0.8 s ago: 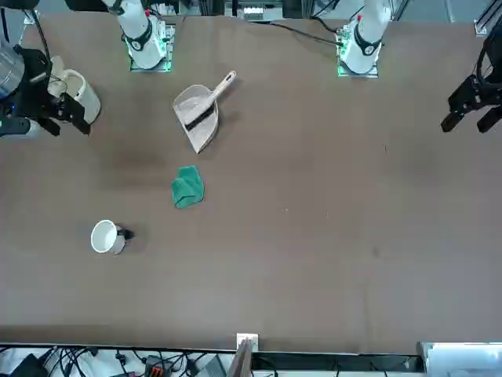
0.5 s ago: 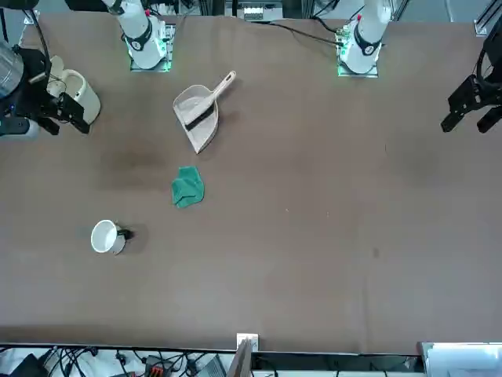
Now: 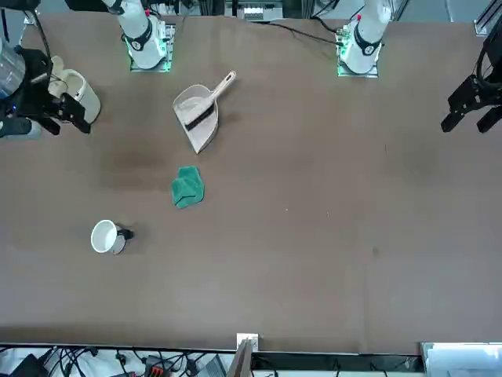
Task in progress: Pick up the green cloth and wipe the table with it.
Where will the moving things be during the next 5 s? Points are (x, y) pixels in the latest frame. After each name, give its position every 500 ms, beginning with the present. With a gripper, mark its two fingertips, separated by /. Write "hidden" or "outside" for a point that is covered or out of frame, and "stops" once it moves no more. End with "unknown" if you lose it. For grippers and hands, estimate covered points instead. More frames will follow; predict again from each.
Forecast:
green cloth: (187, 187) (187, 187) (187, 187) (187, 187) (187, 187) (187, 187) (171, 178) (148, 167) (122, 157) (109, 158) (130, 161)
left gripper: (57, 133)/(89, 131) (105, 162)/(131, 163) (133, 172)/(156, 172) (161, 182)/(181, 181) (183, 190)/(199, 188) (189, 188)/(197, 187) (172, 178)/(179, 177) (149, 166)/(155, 164) (121, 155)/(127, 154) (107, 158)/(113, 157) (132, 165)/(138, 164)

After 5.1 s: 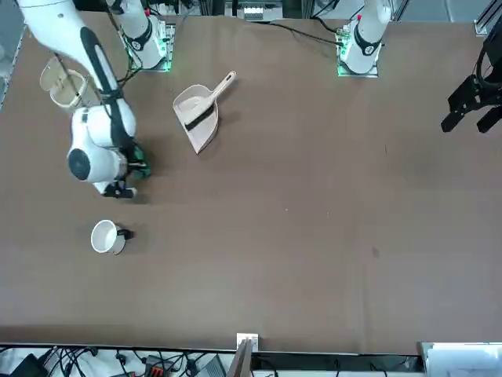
green cloth: (137, 162) (167, 172) (151, 167) (109, 160) (115, 159) (151, 166) (171, 178) (186, 188) (189, 189) (192, 190) (194, 191)
left gripper: (141, 167)/(147, 166) (170, 179)/(175, 177) (142, 178)/(147, 177) (100, 168)/(105, 167) (111, 168)/(116, 167) (151, 174)/(156, 173) (171, 182)/(176, 180) (181, 186)/(187, 185) (161, 184)/(172, 185) (140, 182)/(156, 185) (110, 173)/(131, 176)

